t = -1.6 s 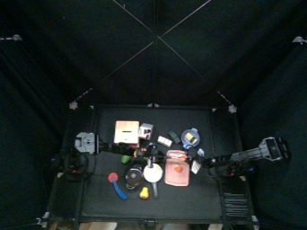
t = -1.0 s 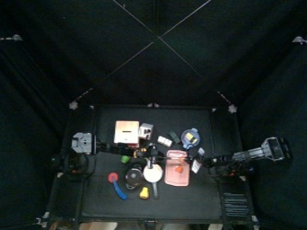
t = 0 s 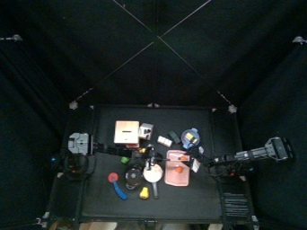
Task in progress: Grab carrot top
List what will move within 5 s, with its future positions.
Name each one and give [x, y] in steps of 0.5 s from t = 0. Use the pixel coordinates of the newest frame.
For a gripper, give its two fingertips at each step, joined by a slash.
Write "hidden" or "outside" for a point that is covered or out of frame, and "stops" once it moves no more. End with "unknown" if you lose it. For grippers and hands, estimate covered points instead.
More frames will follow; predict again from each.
wooden toy knife: [171, 160] [171, 159] [170, 158] [166, 158] [160, 159] [153, 157] [145, 145] [141, 135] [136, 129] [130, 126] [132, 130]
left gripper: [165, 160]/[165, 158] [164, 159]/[164, 157] [164, 158]/[164, 156] [160, 158]/[160, 156] [154, 158]/[154, 157] [147, 157]/[147, 155] [139, 145]/[139, 143] [136, 135]/[136, 133] [132, 129]/[132, 127] [127, 128]/[127, 126] [129, 133]/[128, 132]

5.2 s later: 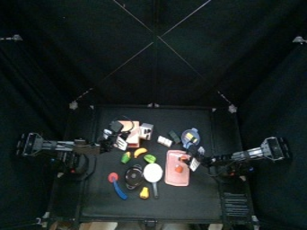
wooden toy knife: [134, 132] [136, 132] [137, 133] [137, 133] [137, 133] [138, 132] [138, 132] [140, 131] [141, 129] [142, 127] [144, 127]
gray knife block: [146, 132] [146, 132] [146, 132] [146, 132] [146, 132] [146, 132] [146, 131] [148, 129] [149, 127] stops
left gripper: [131, 134]/[130, 133] [133, 134]/[131, 133] [133, 135]/[132, 133] [133, 135]/[132, 134] [134, 135]/[132, 134] [134, 135]/[133, 134] [135, 135]/[133, 133] [136, 134]/[135, 132] [138, 131]/[137, 130] [139, 130]/[138, 128] [141, 129]/[140, 128]

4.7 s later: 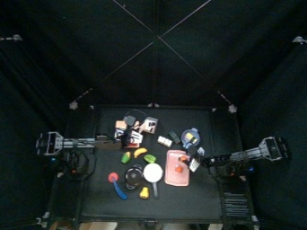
wooden toy knife: [142, 127] [145, 127] [147, 126] stops
left gripper: [140, 130]/[138, 128] [142, 129]/[141, 127] [145, 128]/[143, 127] [147, 128]/[144, 126] [150, 128]/[144, 125] [149, 128]/[142, 124] [149, 134]/[142, 128] [145, 149]/[142, 139] [141, 160]/[143, 149] [138, 160]/[142, 150] [133, 156]/[136, 145]

